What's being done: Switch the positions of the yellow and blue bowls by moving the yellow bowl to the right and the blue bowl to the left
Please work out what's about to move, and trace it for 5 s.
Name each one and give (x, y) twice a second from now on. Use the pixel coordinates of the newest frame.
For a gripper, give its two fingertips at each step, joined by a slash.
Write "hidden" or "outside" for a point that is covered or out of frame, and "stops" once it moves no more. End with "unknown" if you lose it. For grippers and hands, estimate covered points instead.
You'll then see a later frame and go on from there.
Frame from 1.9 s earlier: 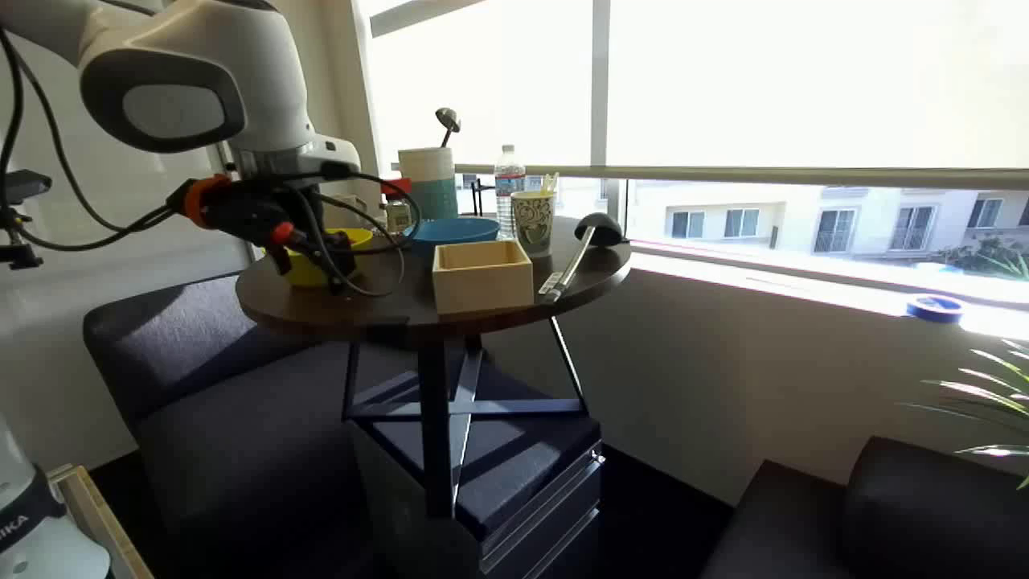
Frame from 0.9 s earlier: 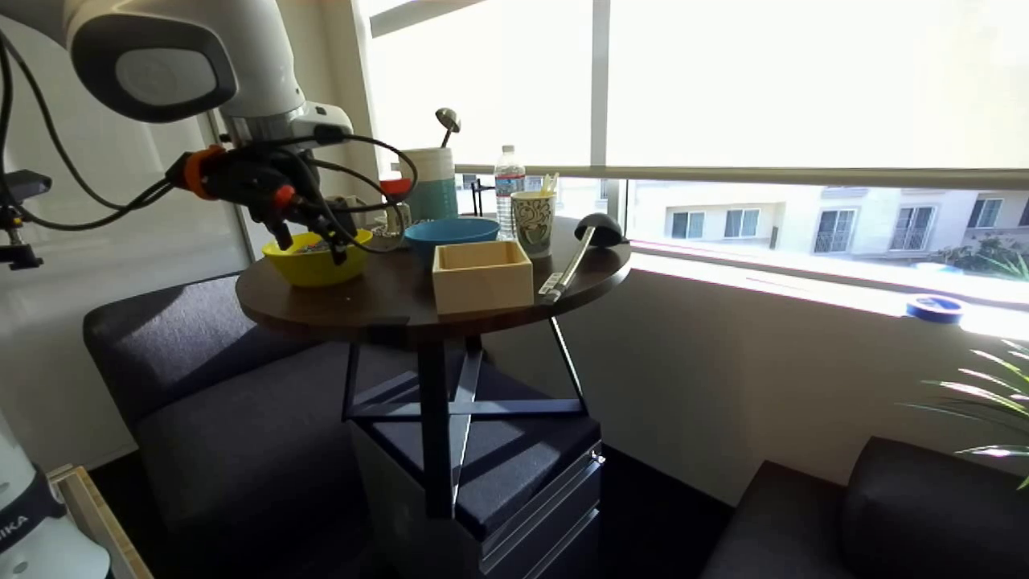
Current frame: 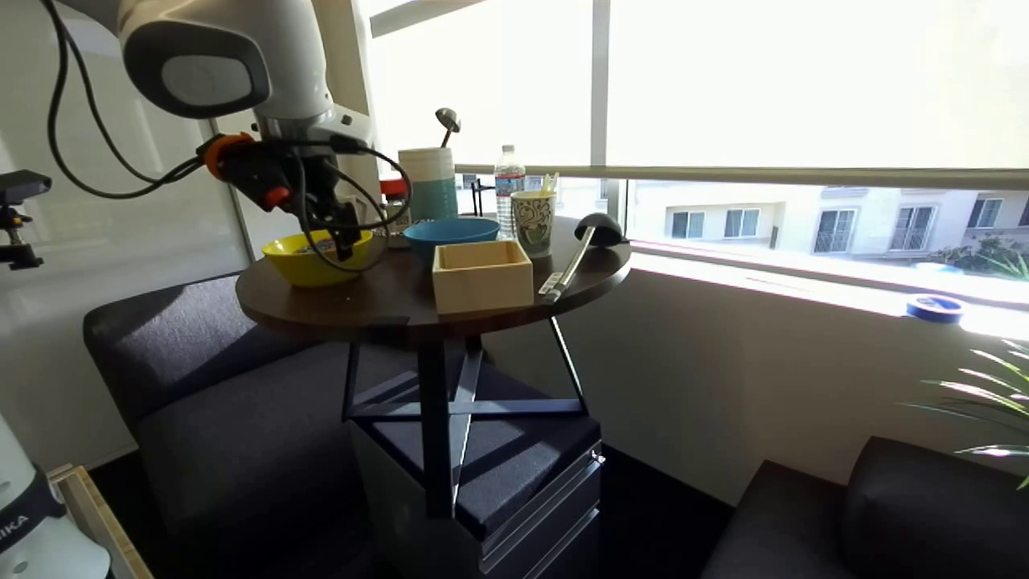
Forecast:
gripper: (344, 257)/(310, 231) (342, 279)/(319, 251) (335, 293)/(322, 266) (328, 300)/(324, 272) (336, 305)/(334, 276) (339, 307)/(339, 278) (340, 314)/(344, 283) (332, 287)/(334, 262) (313, 203)/(306, 204) (366, 153)/(333, 167) (408, 165)/(362, 176)

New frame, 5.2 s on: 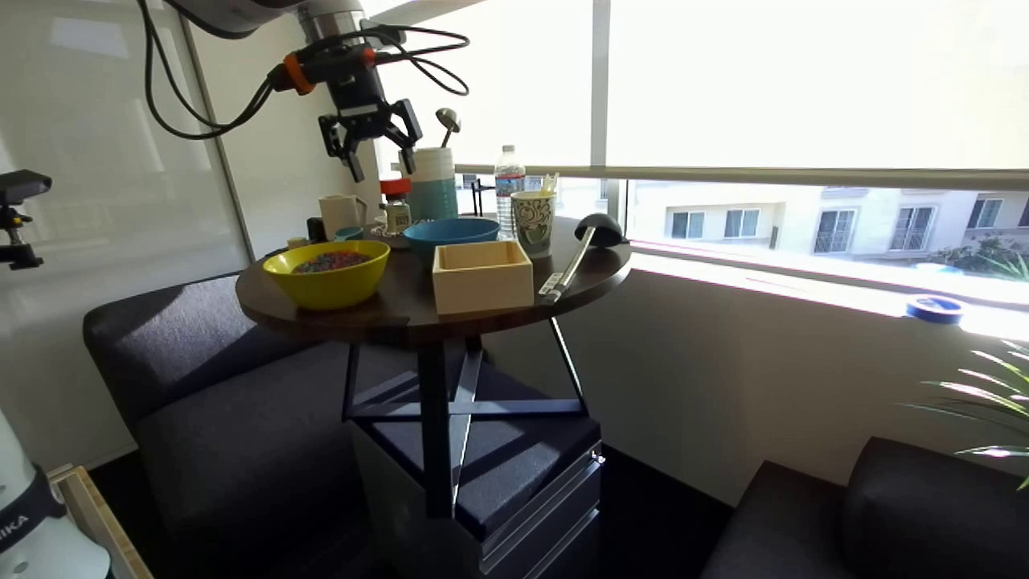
blue bowl: (452, 243) (452, 243) (452, 243) (452, 243) (452, 243) (451, 243) (441, 243) (432, 243) (420, 243) (404, 245) (391, 246)
gripper: (410, 172)/(362, 180) (412, 173)/(364, 181) (431, 178)/(386, 187) (441, 198)/(397, 202) (448, 218)/(405, 217) (437, 236)/(394, 232) (428, 244)/(385, 238) (411, 251)/(369, 243) (397, 255)/(355, 245) (377, 257)/(333, 245) (362, 257)/(317, 246)

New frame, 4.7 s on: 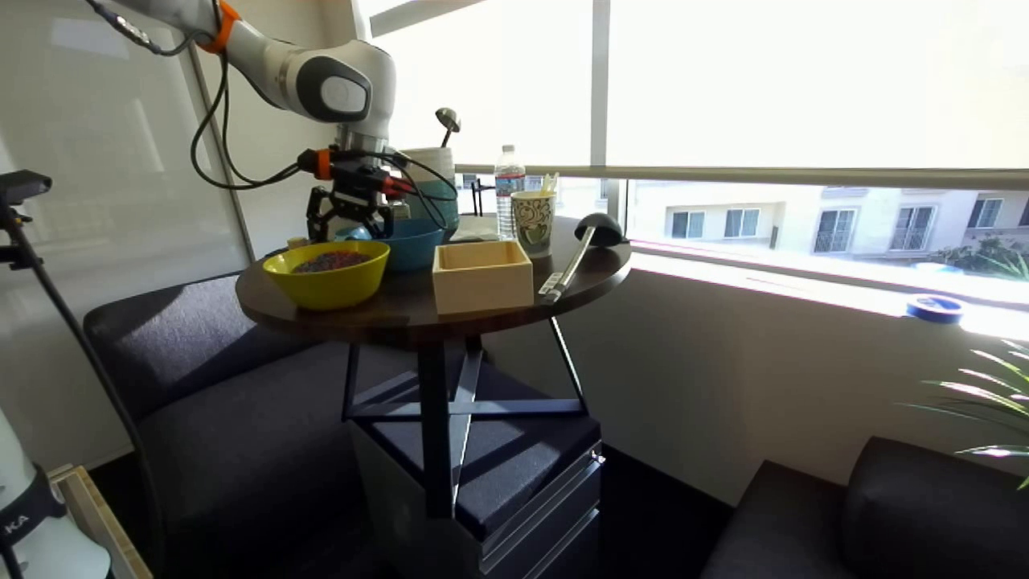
blue bowl: (397, 246) (385, 246) (370, 246) (354, 247) (337, 248) (322, 250) stops
gripper: (369, 256)/(325, 245) (357, 257)/(312, 246) (344, 258)/(298, 246) (326, 263)/(278, 249) (315, 266)/(266, 252) (304, 270)/(254, 254) (308, 260)/(257, 247) (337, 222)/(284, 223) (368, 213)/(315, 228) (404, 214)/(353, 233) (419, 223)/(368, 242)

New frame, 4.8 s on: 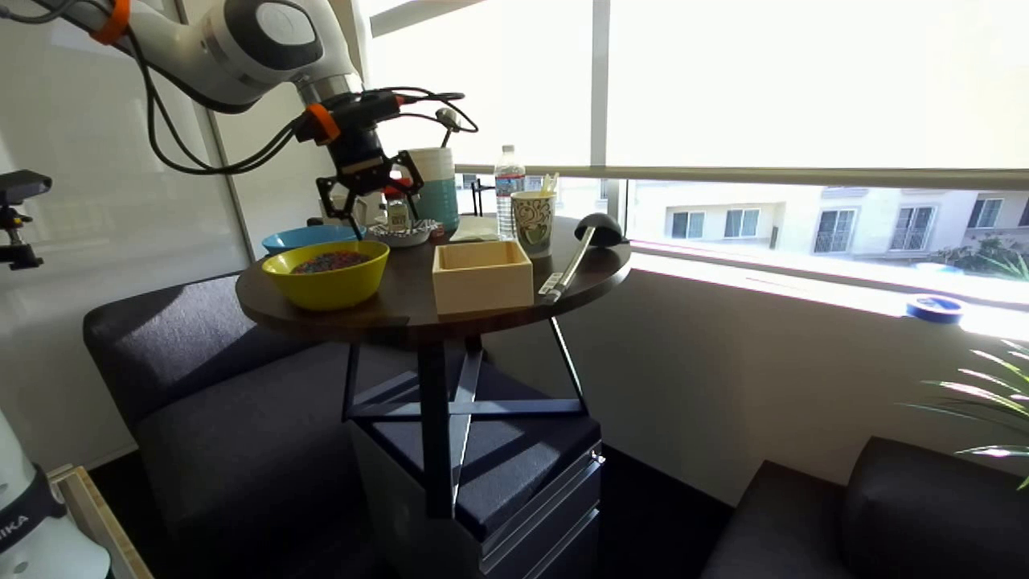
yellow bowl with colorful beads: (326, 275) (333, 274) (340, 272) (345, 271) (350, 270) (355, 269) (357, 268) (360, 267) (371, 264) (383, 260) (395, 257)
gripper: (414, 219)/(363, 238) (425, 230)/(376, 249) (440, 232)/(392, 250) (450, 218)/(403, 237) (459, 212)/(415, 232) (447, 217)/(402, 235) (442, 226)/(395, 242) (447, 237)/(400, 252) (458, 230)/(412, 245) (468, 225)/(423, 241) (478, 220)/(433, 235)

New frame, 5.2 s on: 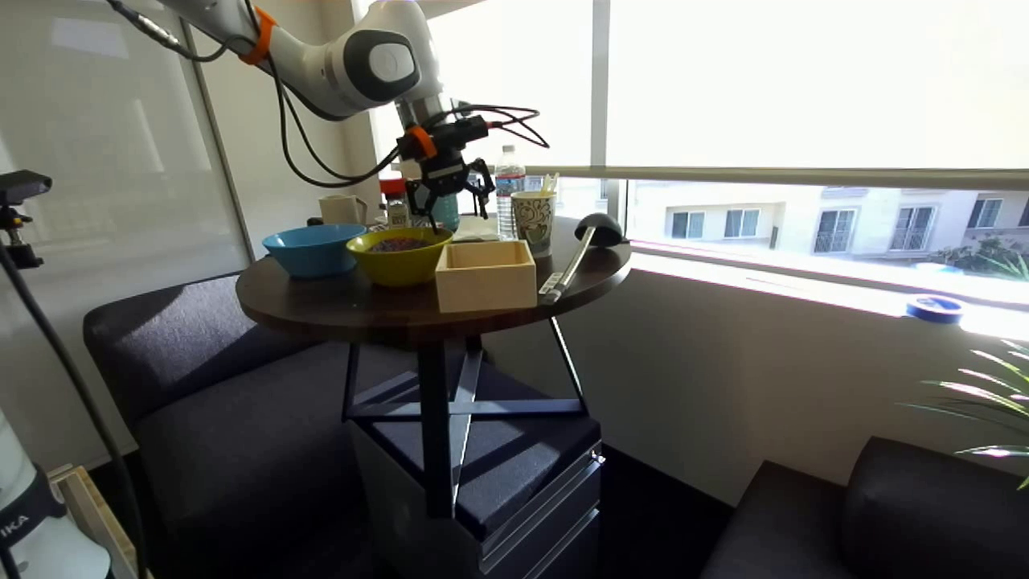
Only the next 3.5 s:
yellow bowl with colorful beads: (399, 256) (406, 254) (414, 251) stops
gripper: (482, 218)/(438, 233) (489, 216)/(446, 230) (496, 215)/(452, 229) (496, 212)/(453, 225) (471, 197)/(428, 209) (419, 200)/(374, 208) (378, 194)/(331, 202) (346, 176)/(298, 185)

